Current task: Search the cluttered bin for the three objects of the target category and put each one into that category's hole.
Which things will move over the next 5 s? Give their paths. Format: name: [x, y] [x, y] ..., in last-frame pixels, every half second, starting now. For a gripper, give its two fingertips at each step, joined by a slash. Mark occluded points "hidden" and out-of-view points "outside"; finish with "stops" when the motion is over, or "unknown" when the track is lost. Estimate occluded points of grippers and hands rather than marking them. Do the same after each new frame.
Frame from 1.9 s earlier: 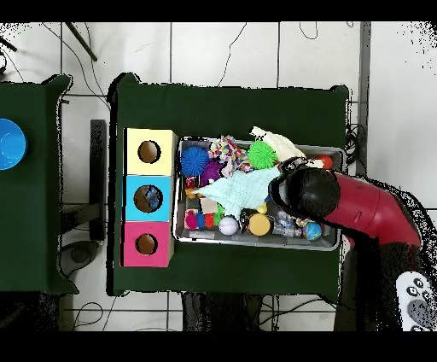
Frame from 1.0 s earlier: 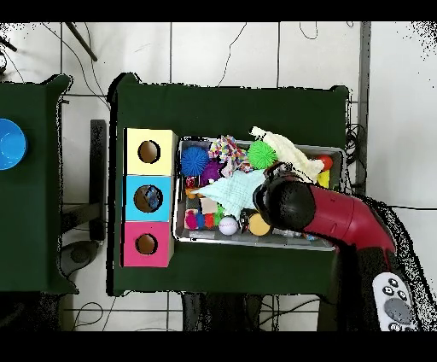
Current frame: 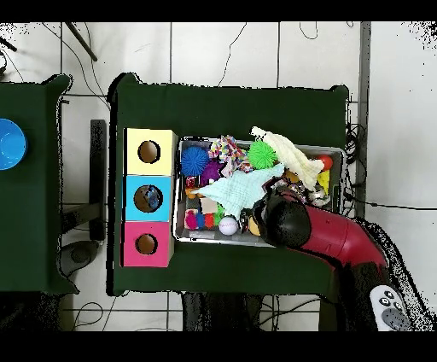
gripper: [281, 182]/[288, 194] [290, 187]/[297, 200] [292, 192]/[299, 204] [293, 193]/[300, 205] [290, 191]/[298, 202] [288, 190]/[296, 200] [286, 188]/[293, 198] [285, 188]/[293, 198] [285, 194]/[293, 204] [280, 202]/[288, 213] [282, 201]/[289, 211]

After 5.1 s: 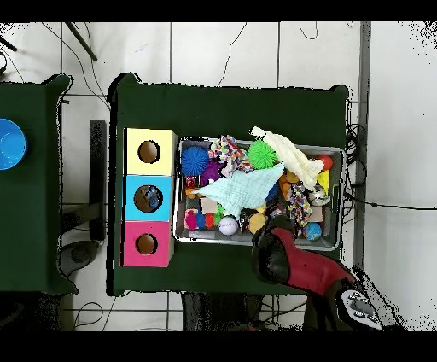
gripper: [283, 201]/[291, 211] [291, 207]/[298, 217] [296, 210]/[303, 220] [294, 211]/[301, 221] [288, 210]/[295, 220] [278, 207]/[286, 217] [277, 207]/[285, 217] [282, 207]/[289, 217] [285, 205]/[291, 215] [285, 210]/[285, 210] [281, 204]/[281, 204]

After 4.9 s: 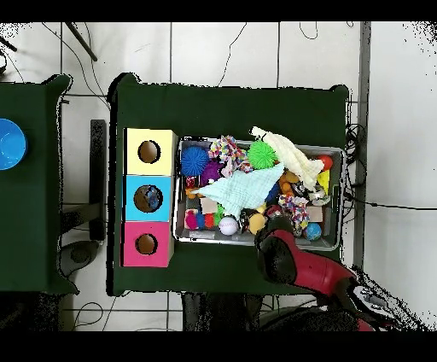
gripper: [281, 206]/[281, 206] [289, 198]/[289, 198] [303, 188]/[303, 188] [293, 172]/[301, 183] [288, 174]/[296, 185] [281, 179]/[289, 189] [280, 188]/[289, 197] [281, 196]/[289, 206] [283, 202]/[291, 211] [287, 207]/[287, 207] [293, 197]/[293, 197]

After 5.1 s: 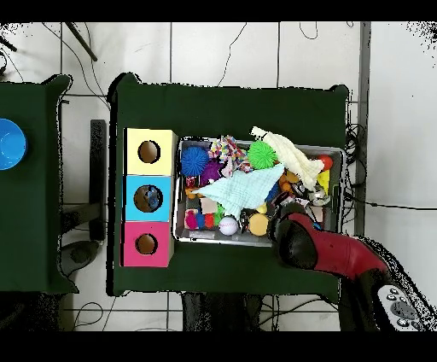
multicolored patterned cloth: [292, 210] [292, 210] [292, 210] [292, 210] [292, 210] [290, 210] [287, 210] [284, 209] [282, 207] [280, 199] [278, 192]
gripper: [294, 196]/[294, 196] [294, 189]/[302, 199] [300, 194]/[308, 205] [298, 208]/[305, 219] [290, 213]/[297, 223] [286, 213]/[294, 223] [282, 213]/[290, 222] [285, 218]/[285, 218] [282, 211]/[282, 211] [283, 200]/[283, 200] [281, 195]/[281, 195]

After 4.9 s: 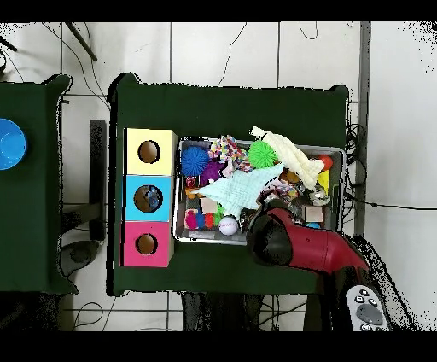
multicolored patterned cloth: [279, 193] [272, 182] [266, 172] [261, 162] [244, 154] [232, 154] [229, 154] [233, 154] [238, 157] stops
gripper: [282, 196]/[282, 196] [275, 193]/[275, 193] [269, 180]/[269, 180] [266, 171]/[266, 171] [252, 164]/[252, 164] [237, 166]/[237, 166] [234, 166]/[234, 166] [241, 161]/[241, 161] [244, 166]/[245, 168] [237, 164]/[245, 175] [237, 164]/[245, 175]

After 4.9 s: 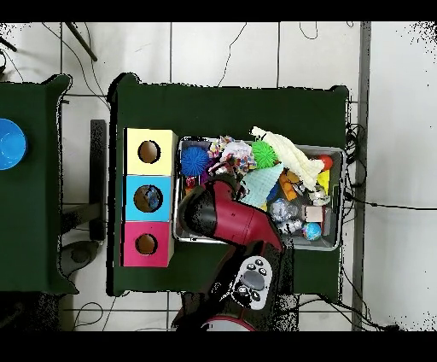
gripper: [237, 164]/[245, 175] [238, 165]/[246, 176] [239, 169]/[247, 182] [245, 168]/[253, 182] [266, 172]/[272, 186] [288, 188]/[293, 202] [287, 197]/[292, 210] [280, 195]/[287, 207] [280, 190]/[287, 202] [277, 188]/[283, 200] [275, 186]/[281, 197]

